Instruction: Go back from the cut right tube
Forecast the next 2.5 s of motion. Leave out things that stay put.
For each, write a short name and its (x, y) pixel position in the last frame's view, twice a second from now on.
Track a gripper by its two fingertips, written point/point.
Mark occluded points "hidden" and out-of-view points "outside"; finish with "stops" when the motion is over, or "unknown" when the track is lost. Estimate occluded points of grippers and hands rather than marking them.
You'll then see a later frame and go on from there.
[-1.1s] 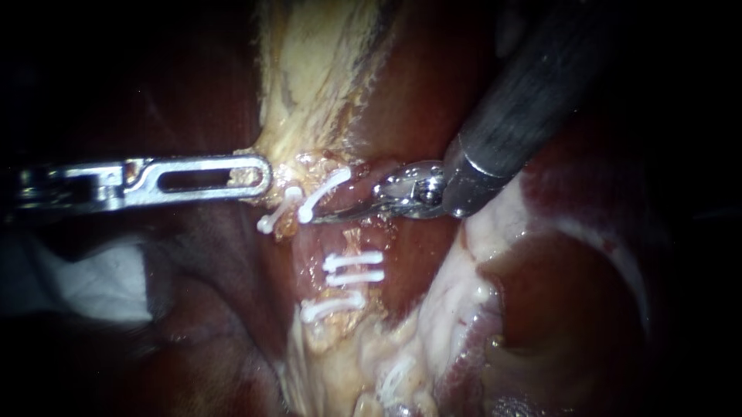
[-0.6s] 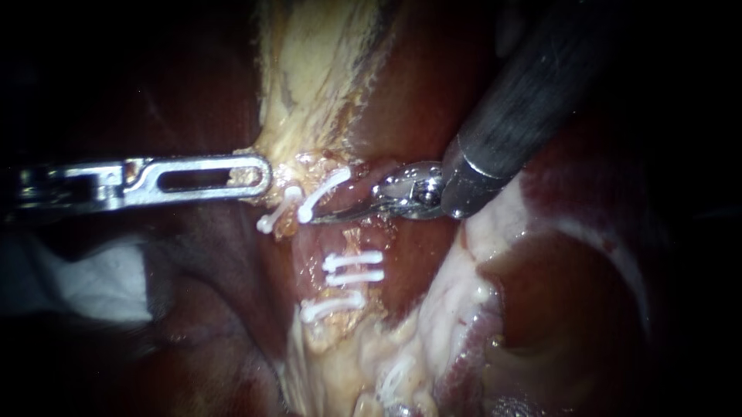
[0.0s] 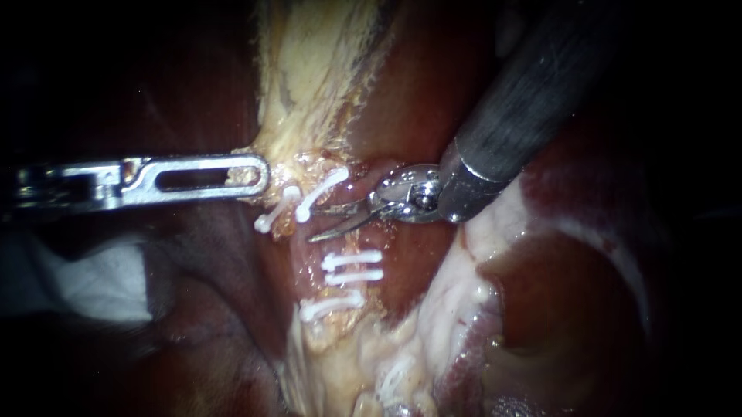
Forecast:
yellowish gallbladder with clipped stumps: (314, 98) (313, 98) (311, 98) (311, 98) (318, 98) (330, 97)
left gripper (fenestrated forceps): (269, 175)/(265, 180) (265, 174)/(262, 178) (261, 173)/(257, 177) (261, 170)/(257, 175) (277, 177)/(274, 182) (301, 169)/(298, 174)
right gripper (curved scissors): (315, 212)/(308, 240) (313, 213)/(317, 254) (347, 236)/(361, 287) (423, 219)/(442, 279) (443, 214)/(459, 276) (449, 215)/(464, 277)

